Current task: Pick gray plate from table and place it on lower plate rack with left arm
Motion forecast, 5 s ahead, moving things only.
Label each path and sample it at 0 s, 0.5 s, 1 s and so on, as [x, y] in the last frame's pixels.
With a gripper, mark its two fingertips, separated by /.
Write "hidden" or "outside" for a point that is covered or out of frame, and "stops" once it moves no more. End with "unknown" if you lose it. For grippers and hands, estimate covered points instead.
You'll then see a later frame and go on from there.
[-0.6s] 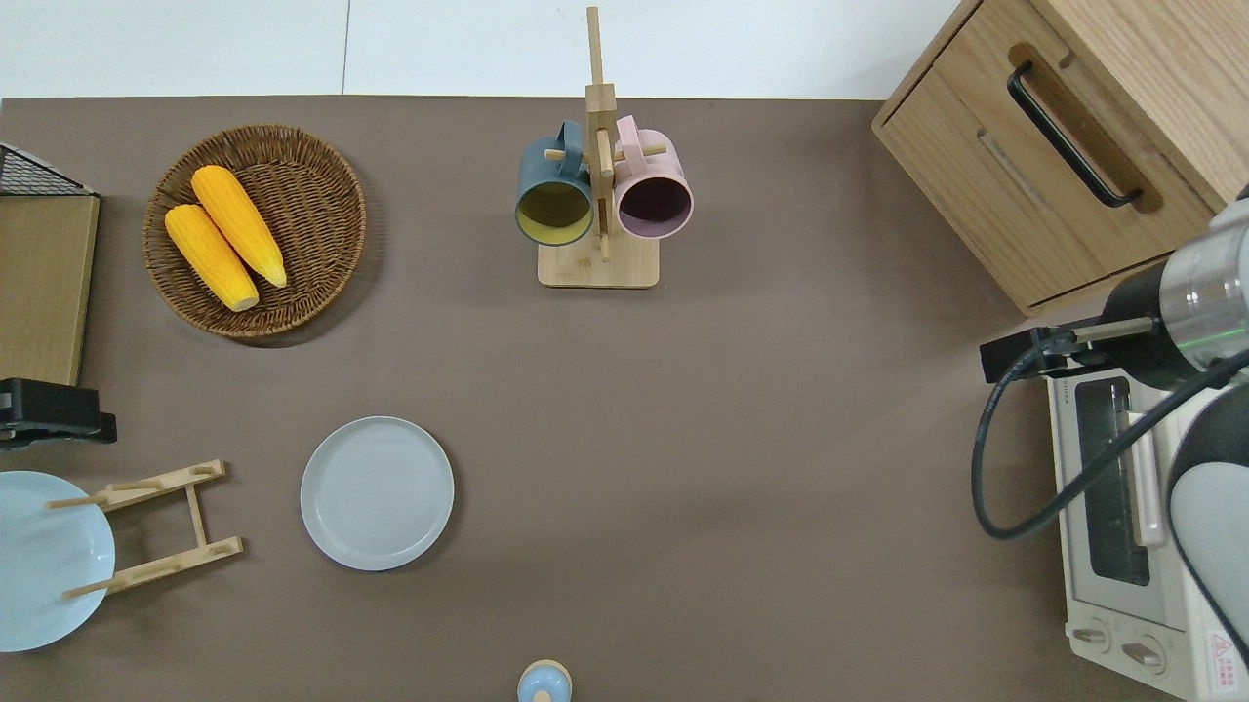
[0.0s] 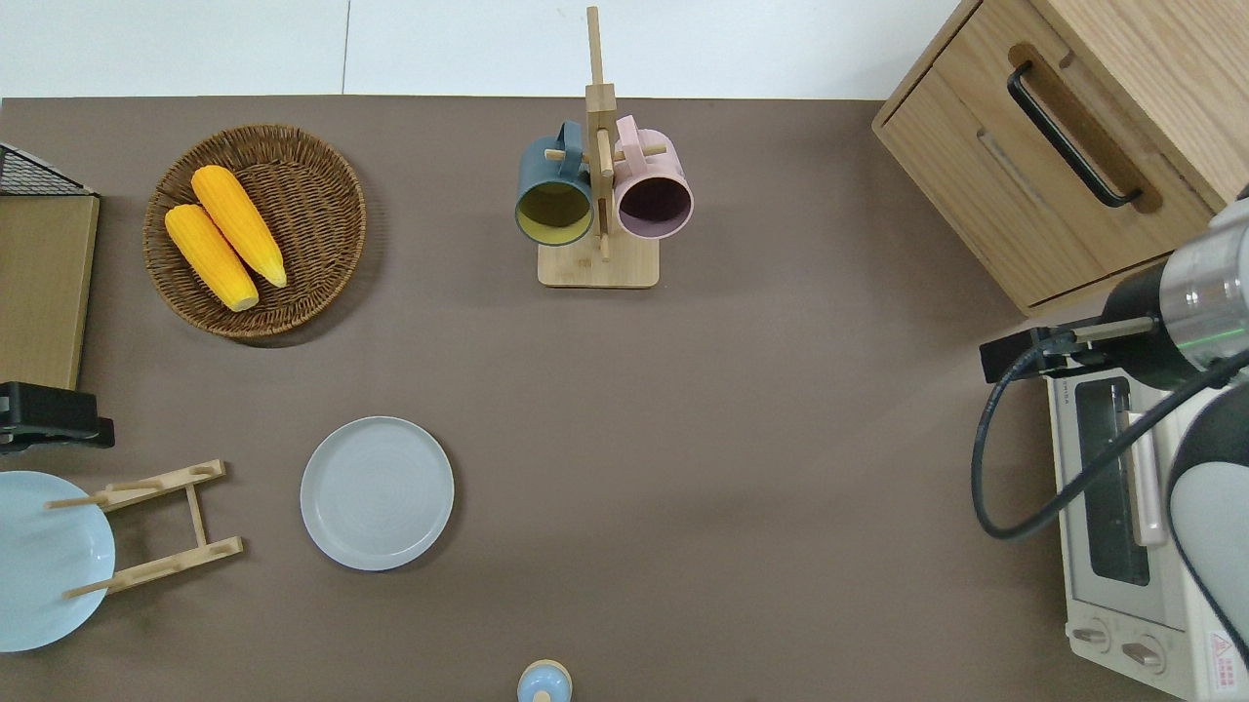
gray plate: [377, 493] [377, 493] [377, 493] [377, 493] [377, 493] [377, 493] [377, 493] [379, 490] [381, 485] [379, 477] [355, 460]
robot's left gripper: [107, 435]/outside [144, 440]/[40, 470] [242, 434]/[159, 464] [294, 467]/[221, 495] [310, 490]/[240, 518] [330, 506]/[262, 535] [354, 500]/[288, 529] [342, 506]/[308, 522] [323, 511]/[319, 513] [317, 504]/[317, 505] [288, 487]/[287, 487]

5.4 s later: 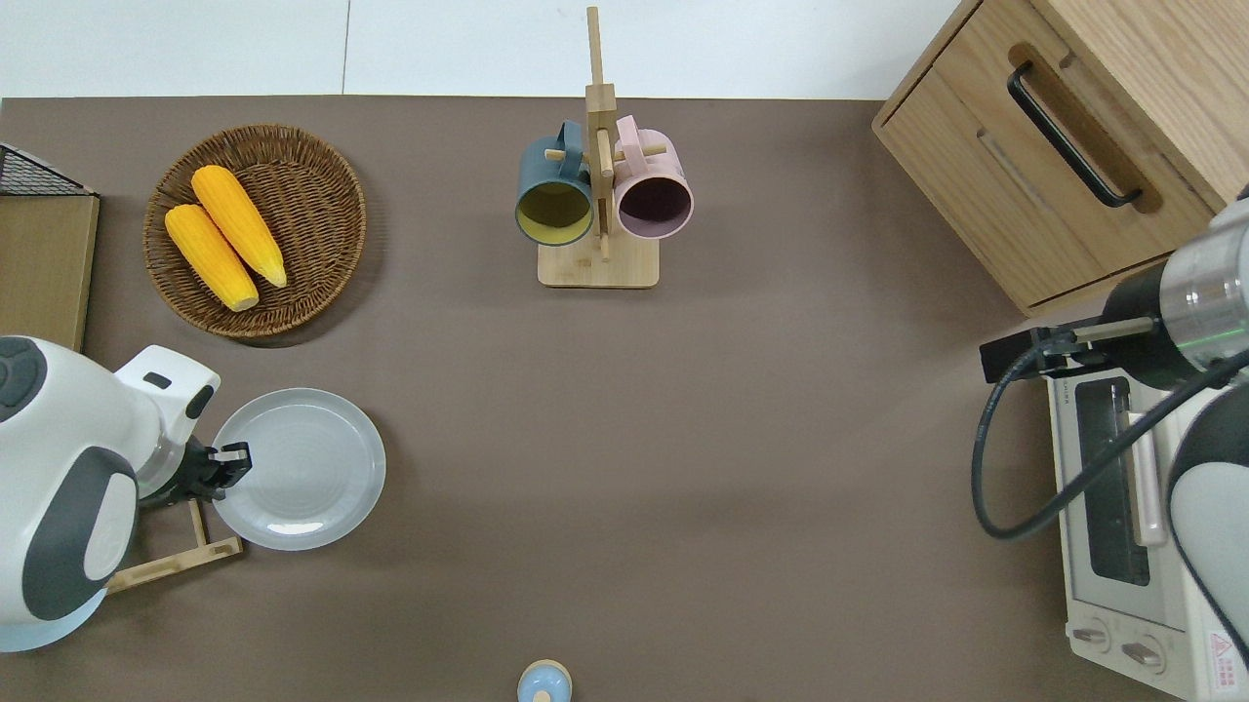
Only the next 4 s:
gray plate: [299, 468] [216, 495] [148, 526] [103, 536] [105, 533] [118, 530] [134, 525] stops
robot's left gripper: [215, 493]/[214, 493] [125, 511]/[124, 512] [45, 540]/[44, 540] outside [11, 533]/[9, 533] [31, 540]/[30, 540] [66, 541]/[36, 545] [127, 533]/[31, 548] [143, 478]/[37, 515]

